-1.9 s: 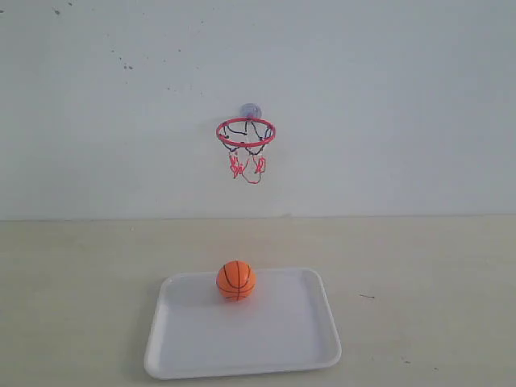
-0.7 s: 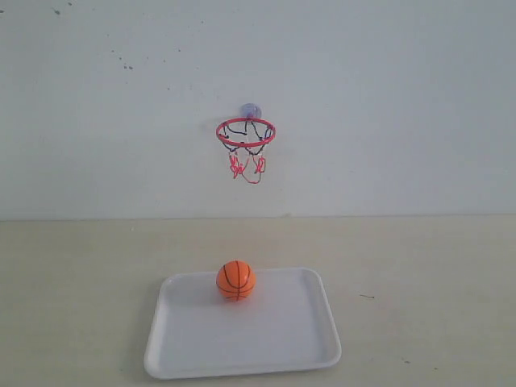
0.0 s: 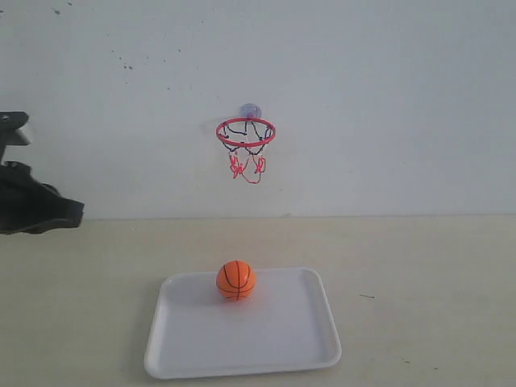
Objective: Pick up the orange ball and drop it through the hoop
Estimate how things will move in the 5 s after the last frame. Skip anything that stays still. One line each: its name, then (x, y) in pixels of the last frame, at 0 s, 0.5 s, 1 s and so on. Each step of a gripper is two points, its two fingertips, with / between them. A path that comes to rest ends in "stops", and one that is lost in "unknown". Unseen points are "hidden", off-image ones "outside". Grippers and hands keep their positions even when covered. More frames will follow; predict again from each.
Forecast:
small orange basketball: (236, 281) (236, 281) (236, 281) (236, 280) (237, 280) (237, 279) (237, 279) (236, 273) (238, 268) (240, 264) (223, 229)
robot's left gripper: (30, 187)/(33, 187) (159, 164)/(190, 176) (198, 192)/(240, 211) (198, 209)/(239, 229) (199, 226)/(239, 247) (206, 244)/(242, 264) (204, 241)/(236, 262) (201, 230)/(234, 250) (206, 231)/(227, 244) (206, 231)/(227, 244) (202, 210)/(222, 224)

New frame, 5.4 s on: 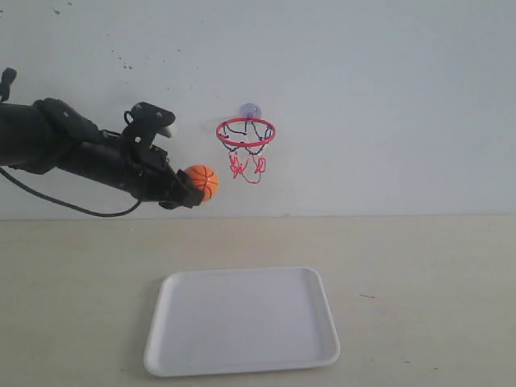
small orange basketball: (200, 183) (212, 125) (222, 79) (229, 80) (235, 81) (252, 144) (293, 208) (314, 218) (329, 216) (344, 213) (344, 212)
robot's left gripper: (157, 147)/(179, 160) (148, 37)/(173, 51) (179, 29)/(203, 43) (187, 34)/(211, 46) (190, 32)/(218, 45) (180, 31)/(218, 45) (138, 79)/(148, 82) (99, 126)/(101, 126) (71, 201)/(73, 200) outside outside

